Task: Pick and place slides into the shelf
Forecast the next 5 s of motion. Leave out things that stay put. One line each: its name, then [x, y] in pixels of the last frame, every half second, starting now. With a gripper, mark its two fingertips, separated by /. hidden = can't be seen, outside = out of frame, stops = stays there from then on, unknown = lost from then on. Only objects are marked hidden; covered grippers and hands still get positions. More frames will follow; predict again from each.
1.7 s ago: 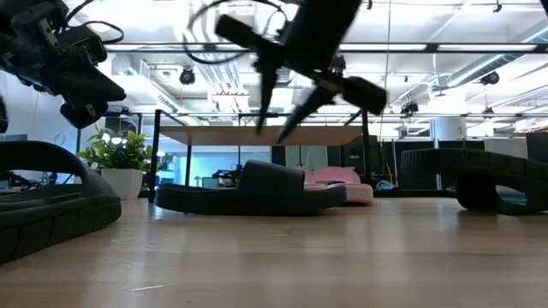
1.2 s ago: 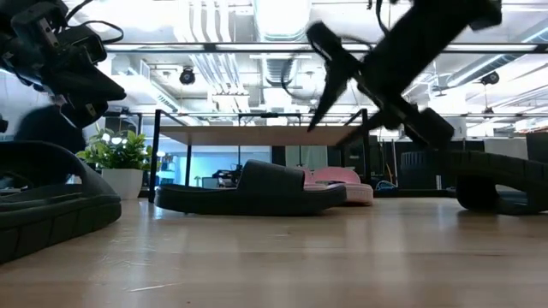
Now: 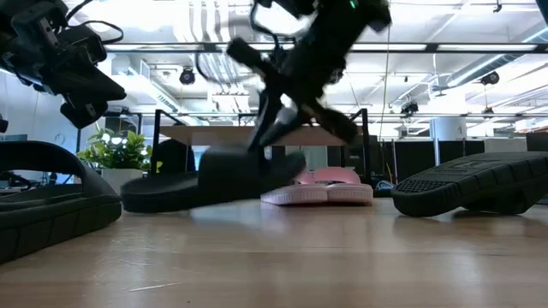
black slide sandal: [214, 180] [205, 163] [195, 147] [182, 163] [170, 180] [159, 192] stops
black slide sandal: [475, 183] [475, 183] [475, 183] [475, 183] [475, 183] [475, 183] [475, 183] [474, 183] [467, 176] [487, 174] [503, 183]
black slide sandal: [43, 202] [37, 201] [31, 200] [28, 201] [25, 203] stops
robot's right gripper: [250, 148]/[251, 149] [230, 80]/[230, 80] [237, 84]/[237, 84] [188, 114]/[193, 121] [223, 110]/[236, 108] [314, 113]/[328, 117] [517, 88]/[546, 97] [497, 160]/[536, 166] [461, 175]/[490, 180] [426, 114]/[445, 114] [466, 148]/[486, 145]

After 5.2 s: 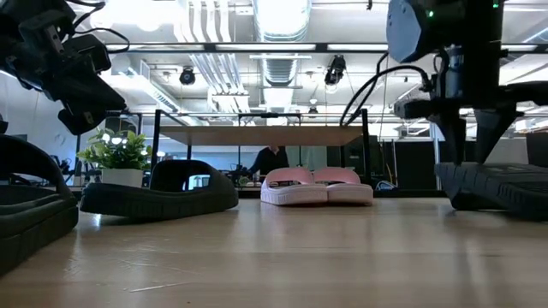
black slide sandal: [503, 188] [464, 189] [425, 191] [425, 191] [425, 191] [356, 155] [270, 111] [187, 83] [150, 107] [107, 137] [107, 182]
robot's left gripper: [121, 108]/[121, 106] [122, 109]/[121, 107] [122, 110]/[121, 108] [122, 110]/[121, 108] [122, 111]/[121, 109] [123, 113]/[122, 111] [122, 115]/[122, 113] outside [95, 38]/[94, 36] [95, 40]/[93, 38] [80, 56]/[78, 53]
robot's right gripper: [460, 168]/[478, 166] [376, 169]/[391, 175] [389, 94]/[403, 97] [413, 116]/[417, 108] [410, 156]/[407, 133] [382, 173]/[382, 158] [321, 90]/[321, 90] [208, 105]/[209, 105] [179, 121]/[180, 121] [152, 134]/[174, 140] [178, 105]/[200, 110]

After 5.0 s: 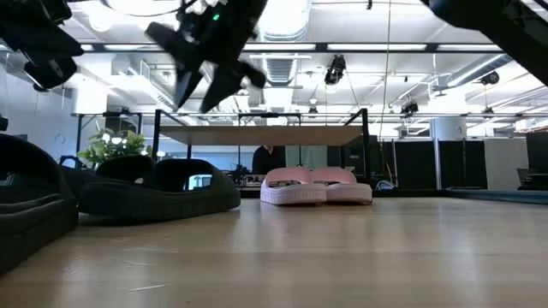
black slide sandal: [160, 192] [160, 192] [160, 192] [160, 192] [160, 192] [160, 192] [160, 192] [160, 192] [171, 192] [185, 191] [199, 191]
black slide sandal: [107, 182] [107, 182] [107, 182] [107, 182] [107, 182] [119, 185] [134, 187] stops
robot's left gripper: [80, 56]/[78, 53] [89, 94]/[89, 91] [58, 108]/[59, 104] [96, 40]/[95, 36] outside [13, 183]/[14, 182] [83, 195]/[84, 194] [65, 144]/[65, 142] [22, 95]/[20, 91] [8, 109]/[6, 106] [8, 121]/[5, 118]
robot's right gripper: [178, 105]/[200, 110] [240, 122]/[255, 126] [243, 132]/[243, 132] [235, 108]/[235, 108] [235, 103]/[235, 103] [241, 80]/[241, 80] [259, 82]/[259, 82] [222, 115]/[222, 115] [143, 153]/[143, 153] [94, 191]/[94, 191] [170, 193]/[170, 193]

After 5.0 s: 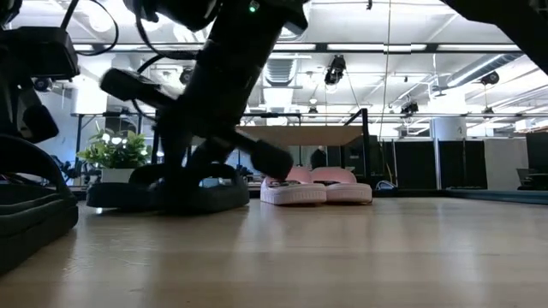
black slide sandal: [199, 191] [204, 190] [209, 190] [215, 190] [216, 190] [219, 189] [220, 189] stops
black slide sandal: [137, 187] [143, 188] [150, 188] [170, 188] [176, 187] [176, 187] [177, 187] [180, 187] stops
robot's left gripper: [8, 121]/[5, 118] [33, 154]/[31, 152] [97, 197]/[97, 197] [140, 184]/[140, 184] [123, 138]/[122, 136] [82, 103]/[80, 100] [96, 127]/[94, 126] [136, 162]/[136, 162] [159, 176]/[160, 176] [162, 151]/[162, 150] [106, 119]/[106, 117]
robot's right gripper: [170, 193]/[170, 193] [167, 164]/[167, 164] [206, 123]/[206, 123] [239, 122]/[239, 122] [214, 147]/[214, 147] [195, 198]/[195, 198] [203, 177]/[203, 177] [261, 113]/[261, 113] [286, 100]/[286, 100] [309, 126]/[309, 126] [214, 170]/[214, 170]

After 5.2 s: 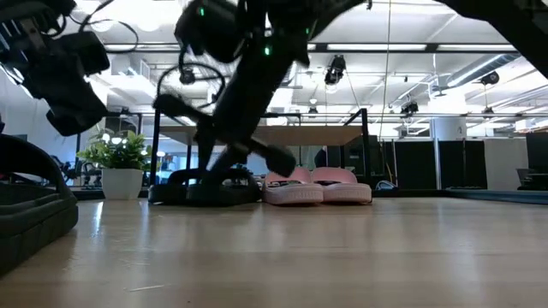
robot's left gripper: [103, 106]/[102, 104] [106, 105]/[105, 103] [105, 113]/[104, 111] [107, 129]/[107, 127] [107, 131]/[106, 130] [107, 131]/[106, 130] [107, 131]/[106, 129] [106, 131]/[105, 129] [113, 101]/[112, 98] [78, 4]/outside [39, 24]/[36, 19]
robot's right gripper: [197, 185]/[197, 185] [211, 200]/[211, 200] [200, 170]/[200, 170] [285, 184]/[285, 184] [278, 201]/[278, 201] [264, 185]/[264, 185] [357, 204]/[357, 204] [323, 192]/[323, 192] [164, 21]/[164, 22] outside outside

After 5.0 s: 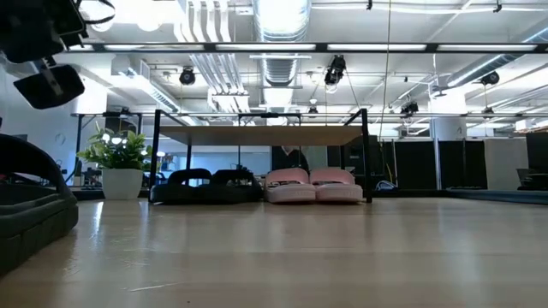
robot's left gripper: [39, 24]/[36, 19] [64, 114]/[64, 111] [65, 85]/[65, 81] outside [76, 83]/[75, 56] outside outside outside outside outside outside
robot's right gripper: outside [219, 62]/[219, 62] [217, 99]/[217, 99] [220, 79]/[220, 79] [231, 91]/[231, 91] [232, 94]/[232, 94] [233, 105]/[233, 105] [235, 110]/[235, 110] [237, 111]/[237, 111] [239, 114]/[239, 114] [239, 68]/[239, 68]

